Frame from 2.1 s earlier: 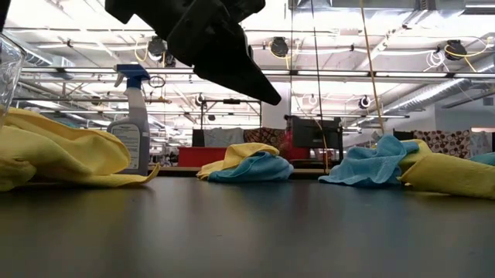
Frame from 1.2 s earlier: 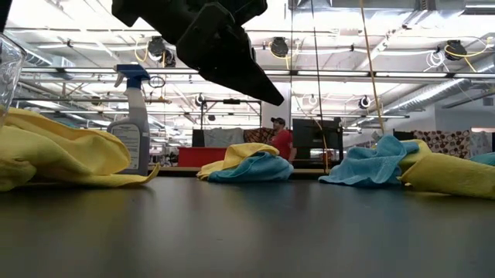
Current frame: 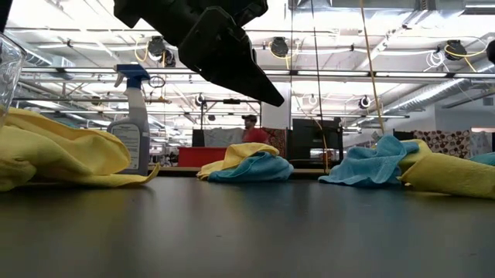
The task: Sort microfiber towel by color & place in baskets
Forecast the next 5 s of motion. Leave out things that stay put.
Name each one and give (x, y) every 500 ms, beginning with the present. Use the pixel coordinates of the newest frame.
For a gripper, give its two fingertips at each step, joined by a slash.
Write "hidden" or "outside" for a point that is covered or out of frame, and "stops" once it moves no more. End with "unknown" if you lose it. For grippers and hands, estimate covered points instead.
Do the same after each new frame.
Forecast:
teal microfiber towel: (487, 161) (487, 161) (487, 161) (487, 161) (487, 161) (487, 161) (487, 161) (487, 160) (484, 154) (481, 149) (467, 118)

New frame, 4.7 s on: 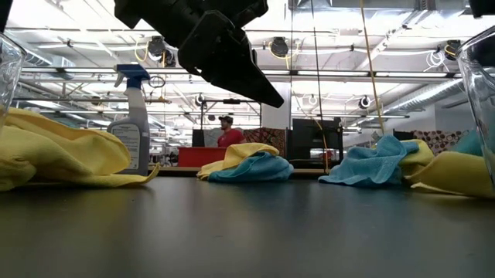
teal microfiber towel: (480, 147) (459, 99) (454, 53) hidden hidden hidden hidden hidden hidden hidden hidden
robot's left gripper: (284, 97)/(283, 97) (284, 97)/(283, 97) (284, 97)/(283, 97) (284, 97)/(283, 97) (284, 97)/(283, 97) (284, 97)/(283, 97) (284, 97)/(283, 97) (284, 97)/(283, 97) (284, 97)/(283, 97) (289, 89)/(288, 90) (260, 107)/(257, 112)

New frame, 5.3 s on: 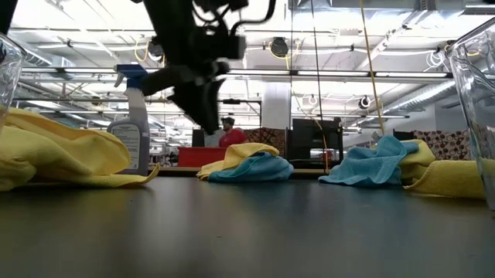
yellow microfiber towel with tag: (66, 151) (66, 151) (66, 151) (68, 151) (88, 131) (159, 109) (195, 95) (213, 86) (212, 80) (233, 60) (241, 41)
yellow microfiber towel: (22, 161) (22, 161) (22, 161) (22, 161) (30, 161) (113, 161) (145, 165) (157, 169) stops
teal microfiber towel: hidden hidden hidden (63, 139) hidden hidden hidden hidden hidden (176, 160) (176, 160)
robot's left gripper: (218, 124)/(213, 128) (148, 146)/(135, 146) (145, 177)/(134, 180) (142, 183)/(141, 183) (159, 108)/(159, 108) (200, 11)/(200, 11) outside outside outside outside outside
robot's right gripper: outside outside/(457, 29) (493, 7)/(452, 25) (482, 5)/(444, 23) outside/(408, 5) outside (265, 16)/(265, 23) (239, 29)/(242, 36) (229, 4)/(233, 19) (229, 3)/(232, 10) outside

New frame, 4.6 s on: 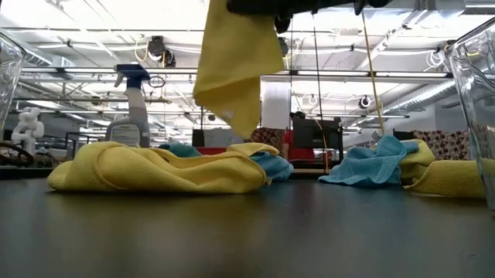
yellow microfiber towel with tag: (237, 56) (241, 38) (259, 29) (279, 30) (278, 31) (268, 14) (93, 2) (29, 17) hidden hidden hidden
robot's right gripper: (230, 7)/(231, 9) outside outside outside outside outside outside outside outside outside outside/(295, 1)

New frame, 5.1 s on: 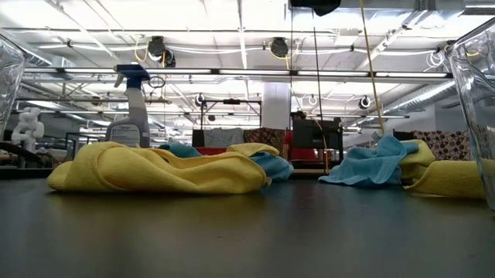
robot's left gripper: outside outside outside outside (132, 28)/(119, 18) (172, 60)/(171, 60) (175, 98)/(177, 100) (179, 132)/(182, 135) (181, 149)/(183, 152) (174, 171)/(174, 174) (174, 172)/(174, 173)
robot's right gripper: outside/(293, 3) outside/(292, 1) outside outside/(298, 7) outside/(300, 12) stops

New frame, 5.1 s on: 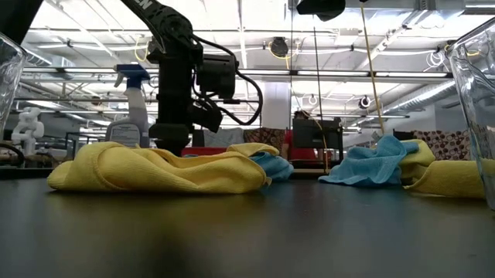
teal microfiber towel: (179, 166) (179, 166) (184, 141) (187, 89) (191, 53) (203, 32) (221, 17) (249, 18) (277, 19) hidden hidden
robot's left gripper: (174, 172)/(174, 173) (175, 172)/(175, 172) (186, 136)/(186, 136) (203, 67)/(203, 66) (214, 14)/(214, 14) outside outside outside outside (205, 12)/outside (219, 35)/(211, 23)
robot's right gripper: outside/(300, 11) outside/(296, 4) outside outside (232, 17)/(231, 30) outside outside outside outside outside outside

